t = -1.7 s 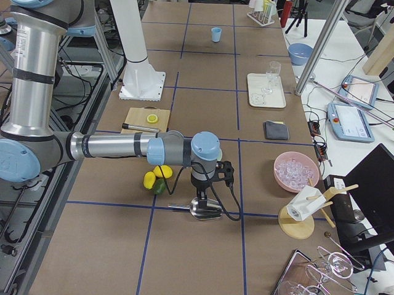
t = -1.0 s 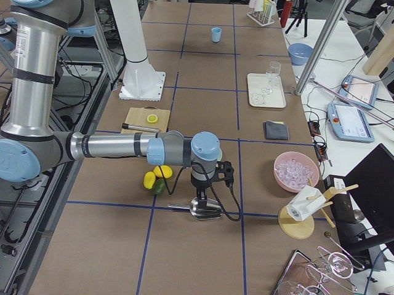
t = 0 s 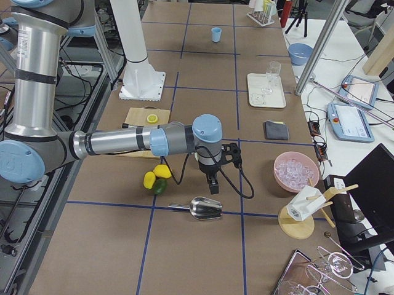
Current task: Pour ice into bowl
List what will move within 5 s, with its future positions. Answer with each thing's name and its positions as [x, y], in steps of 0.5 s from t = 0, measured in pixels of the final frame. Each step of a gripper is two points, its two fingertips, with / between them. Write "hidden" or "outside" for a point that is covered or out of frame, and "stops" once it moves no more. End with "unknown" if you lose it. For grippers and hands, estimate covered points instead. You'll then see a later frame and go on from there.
light green bowl: [209, 157] [209, 157] [209, 157] [209, 157] [209, 157] [213, 143] [218, 120] [218, 96] [218, 73] [214, 70] [212, 73]
robot's right gripper: [209, 171]/[214, 191] [213, 164]/[220, 183] [211, 152]/[216, 169] [213, 157]/[215, 171] [211, 161]/[213, 173] [211, 160]/[212, 161] [217, 128]/[217, 128] [218, 90]/[218, 91] [218, 74]/[217, 75] [212, 77]/[212, 77] [211, 80]/[211, 81]

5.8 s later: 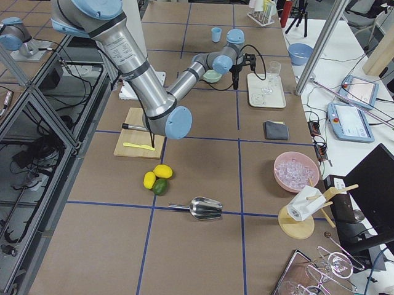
robot's left gripper: outside outside outside outside [226, 5]/[223, 9] [221, 10]/[220, 15] [218, 15]/[217, 21] [216, 22]/[215, 28] [214, 25]/[213, 32] [214, 28]/[213, 35] [214, 31]/[213, 37]
robot's right gripper: [236, 79]/[237, 91] [244, 119]/[251, 134] [238, 151]/[247, 167] [234, 157]/[242, 174] [233, 159]/[241, 176] [232, 161]/[240, 178] [231, 162]/[239, 179] stops

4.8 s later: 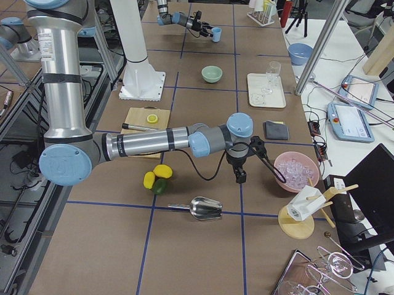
light blue cup: [216, 34] [216, 34] [216, 34] [216, 34] [217, 34] [217, 33] [218, 32] [218, 31] [221, 31] [223, 31] [225, 33]
robot's left gripper: [214, 30]/[213, 37] [214, 31]/[213, 38] [215, 32]/[214, 38] [216, 31]/[216, 37] [218, 33]/[217, 39] [219, 33]/[219, 39] [220, 35]/[220, 42] [221, 34]/[221, 39] [225, 31]/[223, 37] [228, 34]/[225, 39] [230, 38]/[227, 44]

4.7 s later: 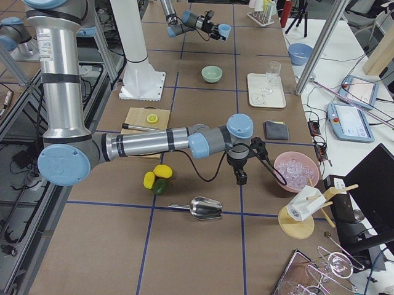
light blue cup: [224, 31] [226, 34] [226, 36] [224, 37] [222, 39] [219, 41] [218, 43] stops
robot's left gripper: [229, 35]/[226, 40] [231, 40]/[228, 47] [233, 37]/[230, 45] [233, 34]/[230, 44] [227, 37]/[224, 47] [226, 38]/[223, 48] [225, 42]/[222, 52] [225, 42]/[222, 51] stops
robot's right gripper: [232, 165]/[239, 183] [232, 166]/[239, 184] [231, 166]/[238, 184] [231, 167]/[238, 185] [230, 168]/[236, 186] [229, 169]/[235, 187] stops

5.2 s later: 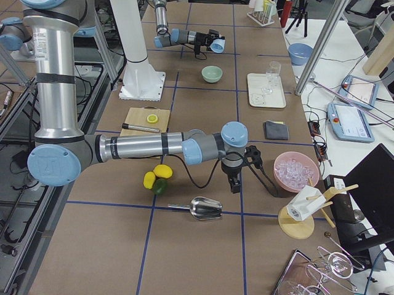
light blue cup: [217, 45] [217, 45] [217, 45] [217, 44] [217, 43] [217, 38] [217, 33] [216, 29] [216, 29] stops
ice cube: hidden hidden [223, 84] [227, 84] [235, 84] stops
robot's left gripper: [225, 40]/[223, 48] [225, 39]/[223, 47] [224, 39]/[223, 47] [224, 39]/[223, 47] [224, 38]/[223, 46] [224, 33]/[223, 42] [224, 27]/[223, 38] [223, 25]/[222, 36] [223, 28]/[219, 36] [223, 33]/[218, 39] [224, 36]/[220, 41]

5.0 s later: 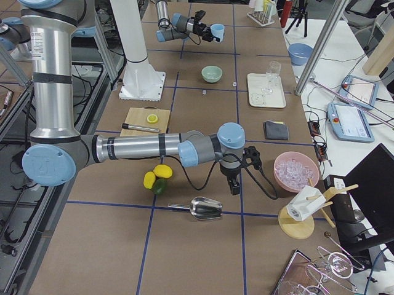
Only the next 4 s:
light blue cup: [217, 32] [220, 27] [223, 22] [225, 17] [225, 16] [225, 16] [224, 22] [222, 25] [220, 29]
robot's left gripper: [224, 36]/[220, 41] [231, 30]/[228, 35] [231, 22]/[230, 27] [229, 21]/[228, 25] [229, 17]/[229, 21] [228, 19]/[228, 23] [227, 25]/[227, 30] [225, 31]/[224, 35] [224, 33]/[223, 37]

